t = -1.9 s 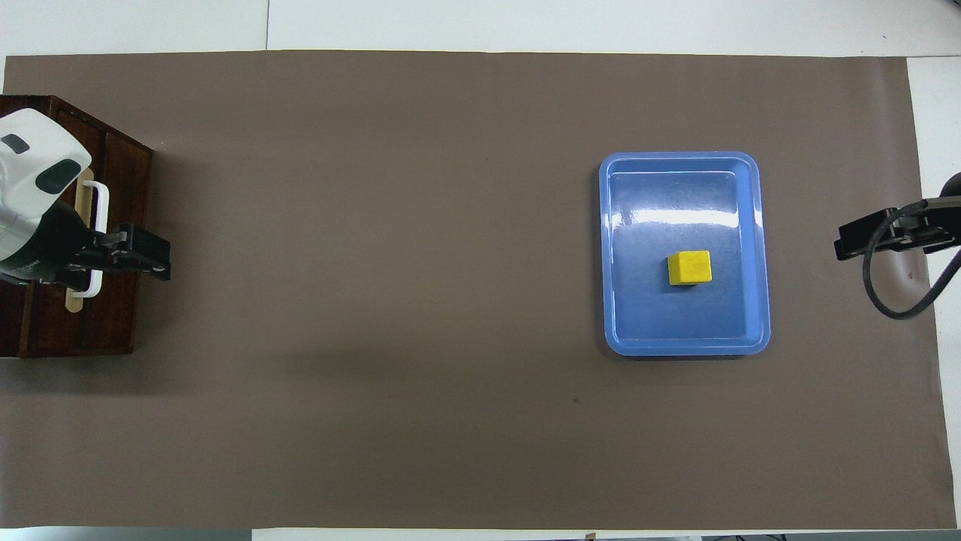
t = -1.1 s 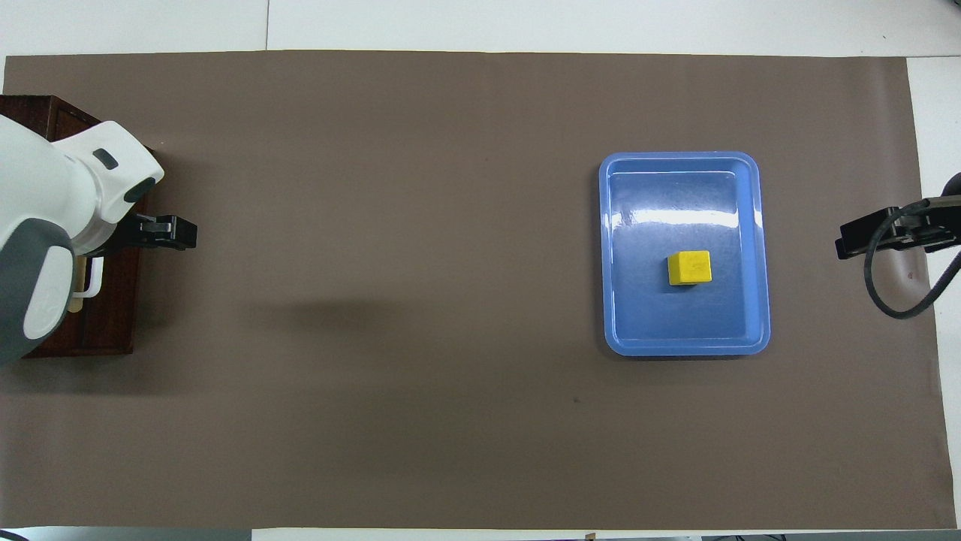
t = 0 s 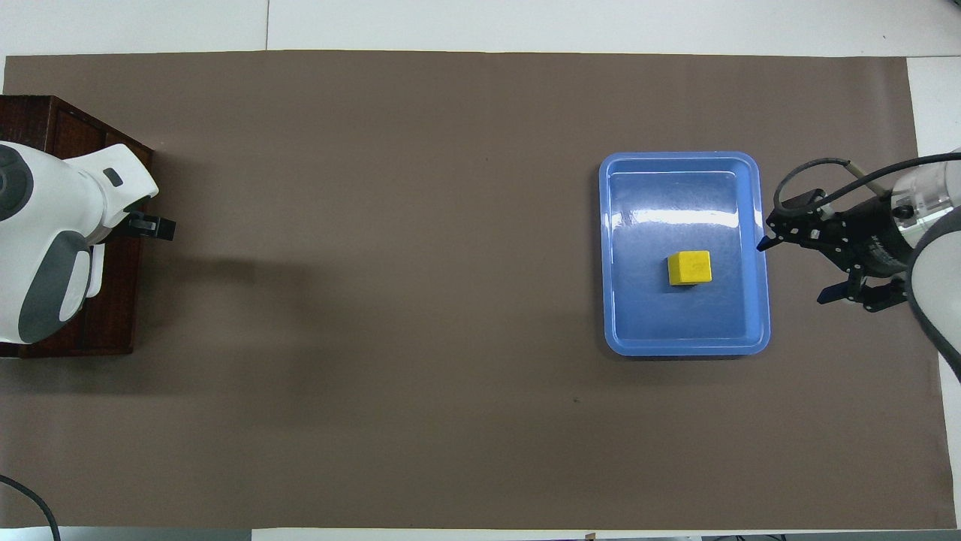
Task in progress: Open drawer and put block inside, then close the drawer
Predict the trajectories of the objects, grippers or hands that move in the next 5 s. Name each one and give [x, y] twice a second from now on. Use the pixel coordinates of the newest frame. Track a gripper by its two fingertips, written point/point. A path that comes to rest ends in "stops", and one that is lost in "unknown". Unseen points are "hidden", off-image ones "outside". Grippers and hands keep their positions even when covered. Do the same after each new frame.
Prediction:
yellow block: [689, 267] [689, 267] [689, 267] [689, 267] [689, 267] [689, 267] [688, 265] [677, 233] [594, 209] [512, 217] [483, 230]
wooden drawer with white handle: [21, 237] [39, 237] [114, 237] [126, 237] stops
robot's left gripper: [155, 228]/[87, 216] [180, 232]/[115, 218] [284, 239]/[223, 229] [280, 235]/[215, 228] [279, 205]/[205, 219] [330, 219]/[280, 273] [347, 235]/[326, 302] [357, 226]/[345, 292] [374, 202]/[366, 267] [413, 192]/[411, 257] [438, 199]/[446, 261]
robot's right gripper: [819, 293]/[763, 245] [734, 286]/[717, 227] [719, 290]/[709, 235] [712, 287]/[702, 233] [700, 282]/[692, 229] [700, 287]/[691, 235] [693, 278]/[687, 247] [690, 254]/[684, 222] [605, 214]/[599, 177] [498, 242]/[493, 204] [488, 247]/[484, 210]

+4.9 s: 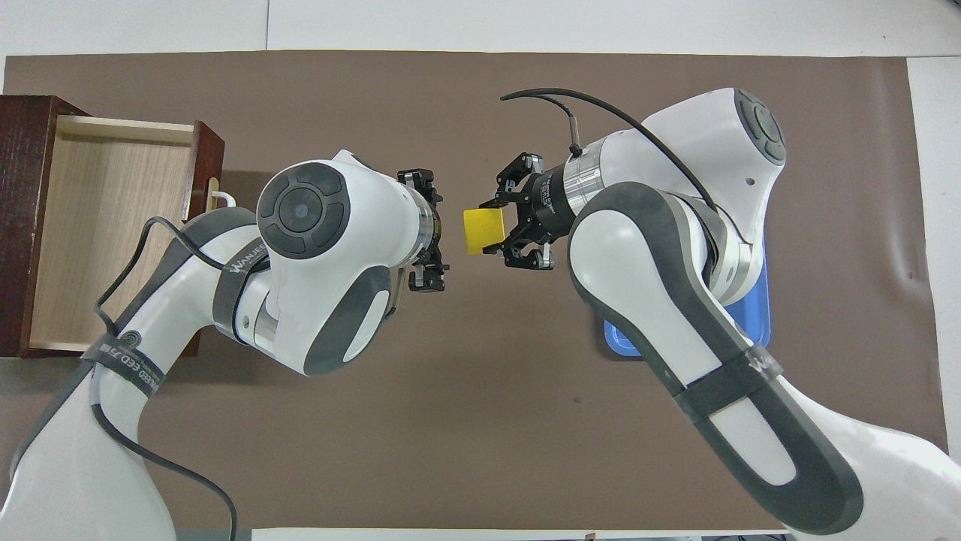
yellow block: [483, 230] [483, 228] [483, 227] [485, 226] [485, 228] [424, 224] [191, 198] [133, 232] [123, 244] stops
robot's left gripper: [435, 200]/[441, 263] [456, 207]/[467, 269] [461, 199]/[477, 261] [467, 209]/[478, 248] [466, 211]/[476, 247] [411, 208]/[416, 244] [175, 174]/[170, 217] [116, 205]/[101, 242] [107, 207]/[85, 252] [212, 181]/[181, 244] [212, 195]/[192, 254]
robot's right gripper: [488, 247]/[484, 210] [488, 246]/[484, 209] [488, 246]/[485, 209] [489, 245]/[485, 208] [493, 251]/[489, 193] [497, 251]/[493, 186] [566, 217]/[562, 150] [675, 216]/[646, 150] [791, 225]/[729, 182] [912, 218]/[830, 210] [922, 244]/[841, 247]

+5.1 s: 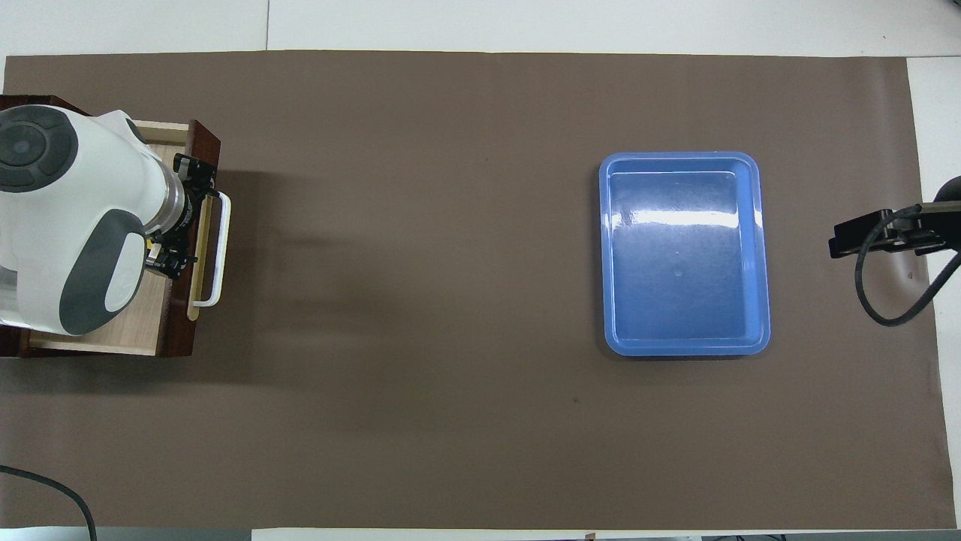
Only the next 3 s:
wooden drawer with white handle: [120, 237] [53, 237] [21, 237] stops
robot's left gripper: [208, 194]/[189, 254] [129, 184]/[113, 246] [73, 185]/[58, 246] [124, 199]/[90, 255] [174, 254]/[101, 284] [179, 244]/[103, 262] [176, 254]/[98, 269]

